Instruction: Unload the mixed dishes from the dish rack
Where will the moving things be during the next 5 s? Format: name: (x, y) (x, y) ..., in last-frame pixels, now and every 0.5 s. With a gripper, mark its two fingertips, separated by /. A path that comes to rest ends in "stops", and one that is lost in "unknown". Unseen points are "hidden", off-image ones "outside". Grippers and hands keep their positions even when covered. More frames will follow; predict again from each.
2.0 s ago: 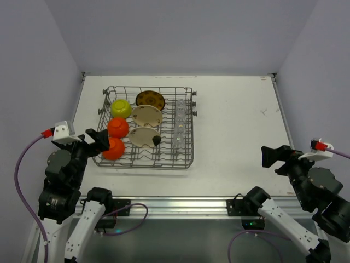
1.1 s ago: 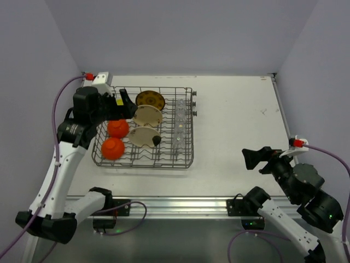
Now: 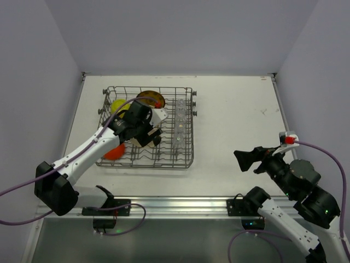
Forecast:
cream plate with dark patch: (145, 137) (145, 137) (145, 137) (145, 137) (147, 136) (149, 133) (156, 123) (180, 134) (187, 140) (197, 131) (236, 114)
yellow plate with brown rim: (150, 101) (150, 101) (150, 101) (150, 101) (145, 101) stops
orange bowl: (113, 148) (113, 148) (113, 149) (113, 149) (117, 153) stops
lime green bowl: (121, 108) (121, 108) (121, 109) (120, 109) (116, 113) stops
robot's left gripper: (136, 123)/(147, 138) (140, 121)/(147, 131) (141, 124)/(145, 130) (142, 126)/(144, 128) (142, 126)/(143, 128) (142, 125)/(142, 126) (146, 116)/(146, 117) (168, 136)/(168, 136) (171, 139)/(171, 139) (158, 133)/(171, 138) (115, 126)/(133, 130)
robot's right gripper: (235, 150)/(254, 147) (236, 152)/(254, 148) (236, 152)/(254, 148) (236, 152)/(254, 148) (236, 153)/(253, 148) (236, 153)/(253, 148) (228, 148)/(246, 145) (202, 141)/(215, 135) (200, 137)/(205, 135) (210, 131)/(211, 131) (246, 123)/(246, 123)

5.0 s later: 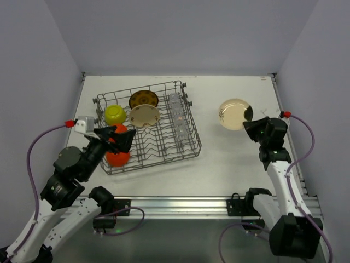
cream plate with dark patch: (236, 114) (236, 111) (232, 106) (231, 103) stops
robot's left gripper: (117, 126)/(135, 129) (112, 135)/(131, 139) (113, 135)/(131, 139) (114, 135)/(133, 139) (117, 117)/(139, 121) (133, 91)/(149, 106) (136, 102)/(147, 118) (137, 102)/(145, 115) (141, 105)/(144, 110) (142, 107)/(142, 108) (141, 108)/(141, 108)
robot's right gripper: (244, 123)/(245, 123) (243, 119)/(243, 120) (238, 115)/(239, 116) (236, 107)/(239, 118) (233, 107)/(237, 118) (229, 136)/(240, 136) (226, 141)/(237, 140) (225, 141)/(235, 141) stops

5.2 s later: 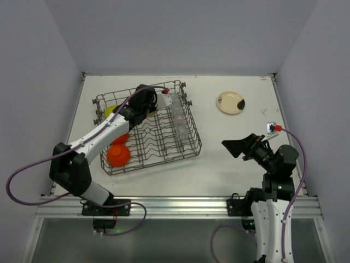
cream plate with small motifs: (147, 109) (154, 99) (176, 137) (178, 130) (198, 118) (218, 106) (233, 97) (232, 99) stops
robot's left gripper: (140, 102)/(140, 102) (140, 95)/(141, 96) (161, 139)/(161, 139) (163, 135)/(164, 135) (163, 136)/(165, 136) (121, 124)/(138, 124) (115, 136)/(133, 138) (118, 136)/(137, 140) (120, 137)/(138, 141) (124, 130)/(143, 134) (126, 83)/(144, 94)
robot's right gripper: (223, 141)/(233, 141) (223, 135)/(229, 135) (198, 127)/(207, 123) (191, 130)/(196, 128) (195, 127)/(195, 127) (232, 111)/(232, 111) (244, 101)/(244, 101) (240, 105)/(241, 106) (239, 100)/(245, 109) (236, 106)/(247, 119) (224, 124)/(235, 128)

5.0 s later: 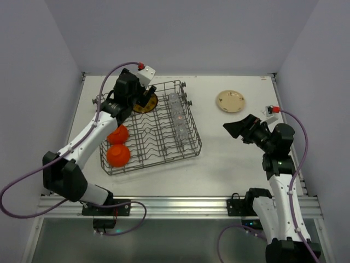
yellow plate with brown rim: (143, 101) (143, 101) (143, 101) (143, 102) (143, 102) (144, 100) (150, 90) (168, 107) (172, 130) (178, 126) (192, 117)
robot's left gripper: (126, 82)/(144, 94) (135, 81)/(145, 96) (137, 85)/(143, 97) (139, 91)/(141, 94) (141, 93)/(141, 94) (141, 93)/(141, 94) (145, 75)/(145, 76) (152, 106)/(152, 106) (158, 134)/(158, 134) (158, 135)/(159, 135) (152, 134)/(162, 133)
robot's right gripper: (224, 124)/(235, 128) (221, 131)/(232, 132) (221, 132)/(231, 133) (221, 132)/(231, 134) (220, 133)/(230, 133) (220, 133)/(230, 134) (220, 133)/(230, 133) (215, 136)/(222, 132) (191, 135)/(200, 129) (187, 128)/(192, 126) (190, 124)/(190, 124)

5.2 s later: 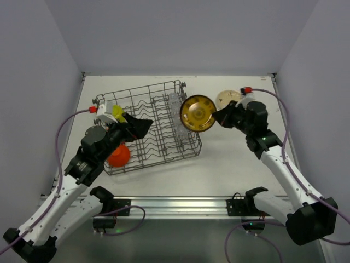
yellow plate with brown rim: (199, 113) (236, 99) (232, 93) (232, 100) stops
robot's left gripper: (137, 123)/(151, 121) (102, 133)/(121, 131) (95, 139)/(114, 138) (95, 139)/(115, 138) (95, 139)/(115, 138) (95, 143)/(115, 134) (88, 146)/(106, 133) (85, 146)/(101, 134) (94, 138)/(103, 133) (95, 137)/(99, 136) (96, 137)/(100, 136)
robot's right gripper: (214, 114)/(214, 114) (249, 109)/(250, 109) (243, 99)/(243, 100) (241, 104)/(243, 106) (238, 97)/(247, 110) (215, 93)/(231, 100) (182, 125)/(197, 125) (172, 137)/(183, 135) (171, 136)/(181, 131) (161, 141)/(169, 135) (142, 143)/(154, 141)

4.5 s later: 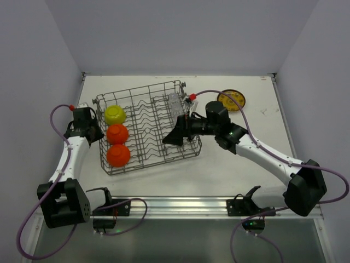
robot's right gripper: (163, 141)/(171, 135) (143, 143)/(155, 141) (130, 145)/(144, 145) (125, 148)/(139, 150) (120, 149)/(133, 151) (117, 150)/(130, 152) (117, 151)/(128, 154) (118, 152)/(128, 155) (116, 153)/(124, 156) (114, 154)/(121, 157) (113, 153)/(118, 155)

